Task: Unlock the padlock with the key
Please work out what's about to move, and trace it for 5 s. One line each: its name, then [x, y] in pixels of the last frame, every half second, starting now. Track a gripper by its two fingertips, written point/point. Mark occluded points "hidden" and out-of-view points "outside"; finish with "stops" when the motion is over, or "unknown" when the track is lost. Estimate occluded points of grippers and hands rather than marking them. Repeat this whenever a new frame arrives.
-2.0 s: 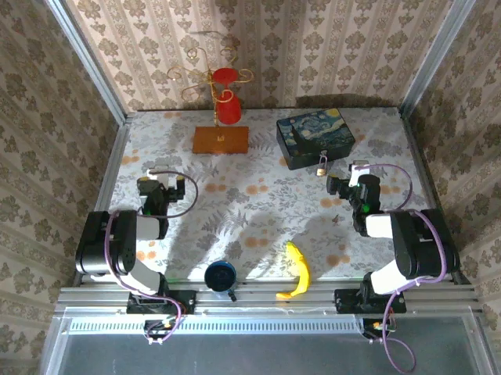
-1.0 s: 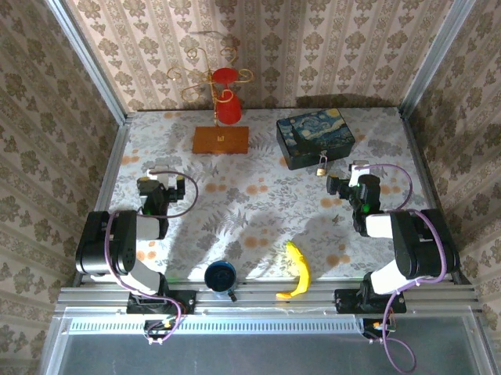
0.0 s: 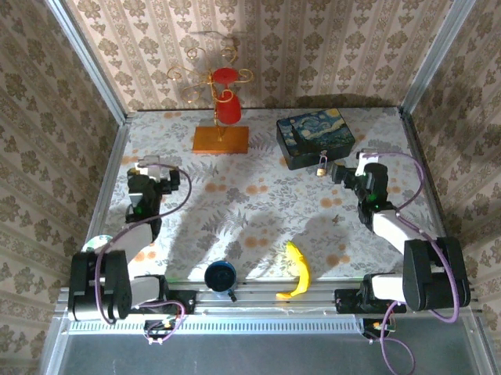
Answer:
Starry Night tin box: [315, 138] [315, 138] [315, 138] [315, 138] [313, 140] [304, 149] [292, 160] [283, 167] [281, 172] stops
brass padlock: [322, 167] [322, 167] [322, 167] [322, 167] [320, 168] [315, 174] [306, 184] [298, 189] [300, 192] stops
robot's left gripper: [142, 167]/[171, 166] [185, 158]/[212, 155] [232, 144]/[256, 139] [256, 142]/[276, 138] [268, 144]/[283, 142] [270, 149]/[281, 148] [257, 169]/[267, 167] [248, 178]/[260, 175] [252, 190]/[272, 187] [239, 185]/[265, 183] [228, 175]/[254, 173]
robot's right gripper: [339, 164]/[367, 165] [344, 129]/[372, 135] [342, 124]/[366, 133] [335, 123]/[353, 132] [330, 129]/[344, 137] [324, 137]/[337, 143] [305, 149]/[320, 152] [295, 154]/[310, 156] [294, 155]/[316, 157] [329, 179]/[351, 181] [338, 226]/[352, 230]

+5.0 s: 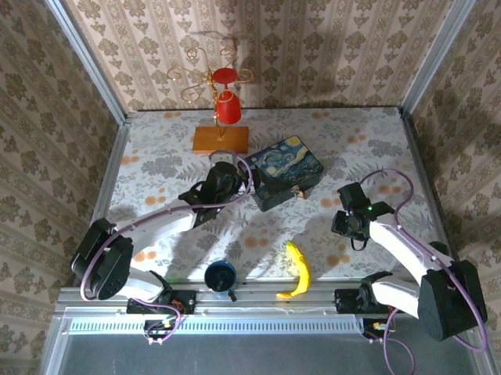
small silver key: hidden hidden hidden hidden hidden hidden hidden [303, 196] [296, 190] [293, 185] [290, 186]
robot's left gripper: [228, 175]/[254, 173] [236, 174]/[261, 171] [237, 174]/[262, 172] [237, 175]/[263, 172] [237, 175]/[263, 172] [237, 175]/[262, 172] [232, 171]/[257, 168] [227, 164]/[251, 163] [250, 165]/[266, 166] [274, 172]/[282, 174] [281, 178]/[288, 182]
robot's right gripper: [338, 227]/[351, 230] [329, 221]/[341, 224] [332, 221]/[340, 224] [332, 220]/[339, 222] [332, 219]/[336, 220] [331, 216]/[331, 216] [322, 208]/[322, 208] [306, 198]/[306, 198] [300, 189]/[300, 189] [295, 188]/[295, 188] [294, 188]/[294, 187]

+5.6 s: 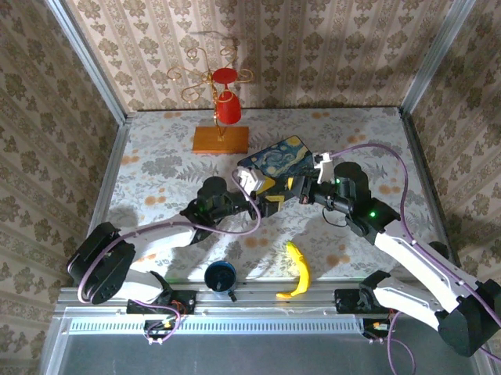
small silver key: [287, 186] [282, 183] [280, 183] [278, 187] [272, 196] [267, 205] [263, 206] stops
robot's left gripper: [275, 183]/[283, 197] [280, 176]/[288, 192] [281, 178]/[285, 185] [281, 185]/[281, 186] [266, 198]/[266, 198] [263, 211]/[263, 212] stops
robot's right gripper: [289, 181]/[289, 181] [284, 178]/[284, 178] [283, 178]/[283, 178] [284, 180]/[284, 180] [285, 188]/[294, 180] [270, 201]/[273, 196] [266, 202]/[268, 197] [264, 203]/[266, 199] [263, 206]/[265, 201] stops

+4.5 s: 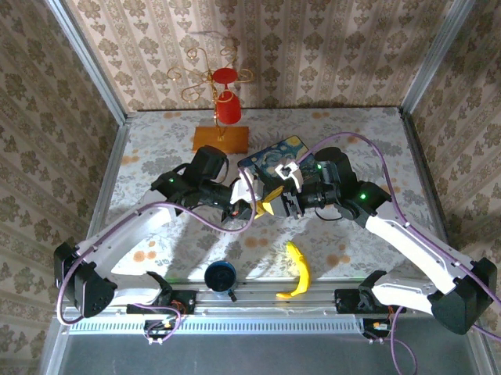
small silver key: [261, 208] [261, 208] [263, 202] [265, 185] [267, 177] [268, 178] [266, 181] [265, 184] [263, 189] [261, 197] [260, 200]
robot's left gripper: [263, 212]/[263, 213] [263, 212]/[263, 213] [245, 191]/[248, 203] [246, 168]/[251, 178] [261, 163]/[262, 170] [264, 168]/[263, 174] [265, 172]/[264, 173] [263, 174]/[263, 175] [256, 189]/[256, 189] [256, 199]/[256, 199] [257, 201]/[257, 202]
robot's right gripper: [264, 205]/[265, 202] [265, 205]/[265, 205] [268, 201]/[268, 201] [272, 181]/[272, 181] [275, 175]/[275, 174] [275, 174]/[275, 174] [274, 173]/[274, 173] [270, 175]/[273, 172] [268, 190]/[270, 182] [263, 198]/[265, 190] [262, 202]/[262, 196]

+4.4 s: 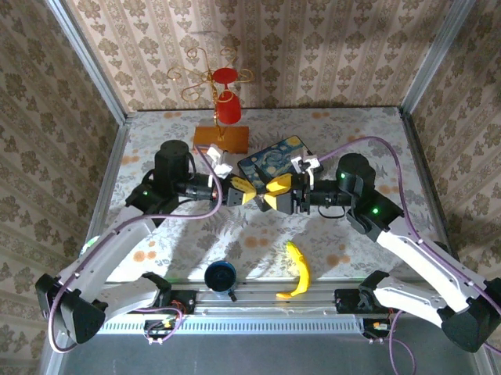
Starry Night tin box: [281, 173] [281, 173] [281, 173] [281, 173] [281, 173] [281, 173] [281, 172] [282, 171] [289, 165] stops
small silver key: [261, 196] [260, 200] [259, 203] [259, 203] [260, 199] [261, 195] [294, 184] [330, 188] [337, 190] hidden hidden
robot's left gripper: [255, 193]/[255, 194] [256, 202]/[256, 202] [257, 201]/[257, 202] [257, 201]/[257, 201] [257, 200]/[257, 200] [254, 187]/[255, 197] [239, 165]/[264, 175] [264, 185]/[291, 188] [285, 181]/[310, 181] [282, 187]/[305, 189] [291, 193]/[309, 196]
robot's right gripper: [266, 197]/[268, 187] [262, 200]/[263, 194] [261, 204]/[262, 199] [262, 204]/[262, 201] [262, 203]/[262, 201] [262, 200]/[262, 200] [300, 182]/[301, 182] [337, 189]/[337, 189] [340, 192]/[340, 192] [344, 191]/[344, 191] [349, 189]/[350, 189]

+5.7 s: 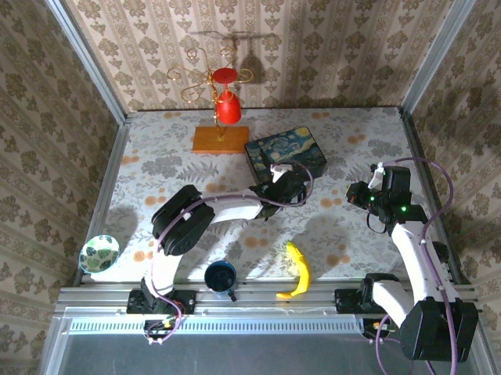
robot's left gripper: [277, 190]/[300, 191] [293, 194]/[314, 193] [294, 193]/[310, 191] [291, 192]/[306, 190] [285, 185]/[309, 183] [281, 187]/[307, 186] [275, 193]/[297, 192] [285, 188]/[304, 187] [288, 190]/[300, 189] stops

